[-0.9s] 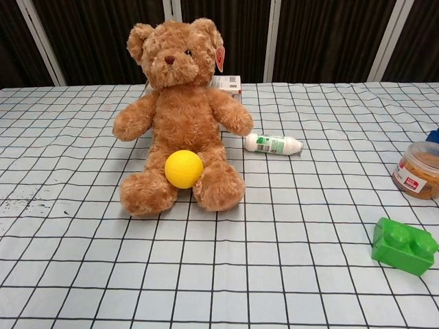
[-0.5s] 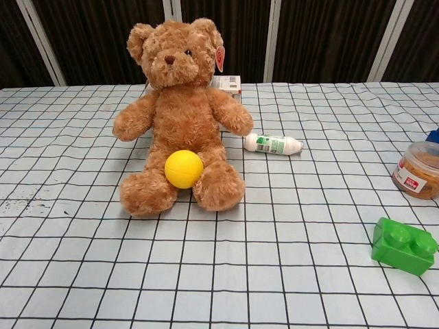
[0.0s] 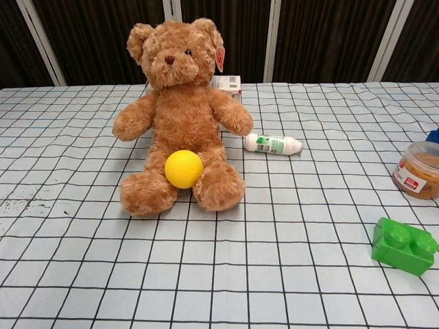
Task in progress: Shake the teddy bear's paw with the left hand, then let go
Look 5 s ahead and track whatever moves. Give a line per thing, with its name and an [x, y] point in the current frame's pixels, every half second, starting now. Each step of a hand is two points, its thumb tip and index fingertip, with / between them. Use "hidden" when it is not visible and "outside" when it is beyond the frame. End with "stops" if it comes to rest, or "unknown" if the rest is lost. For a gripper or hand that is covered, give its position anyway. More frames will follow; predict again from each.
brown teddy bear: [182, 121] [182, 121] [182, 121] [182, 121] [182, 121] [183, 121] [185, 121] [186, 120] [185, 121] [185, 122] [192, 121]
yellow ball: [184, 169] [184, 169] [184, 169] [184, 169] [184, 169] [184, 169] [186, 170] [187, 169] [187, 169] [188, 170] [194, 169]
left robot hand: outside outside [104, 110]/[108, 90] [115, 109]/[116, 92] [131, 121]/[129, 106] [143, 127]/[134, 113] [140, 117]/[130, 106] [142, 113]/[130, 102] [140, 116]/[129, 105] [142, 122]/[131, 110] [149, 118]/[137, 103]

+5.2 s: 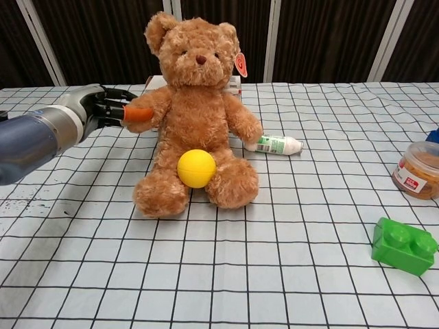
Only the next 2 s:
brown teddy bear: [195, 121] [187, 122] [185, 122] stops
left robot hand: [152, 114]/[140, 99] [146, 125]/[133, 107] [113, 113]/[95, 76] [67, 95]/[43, 40] outside

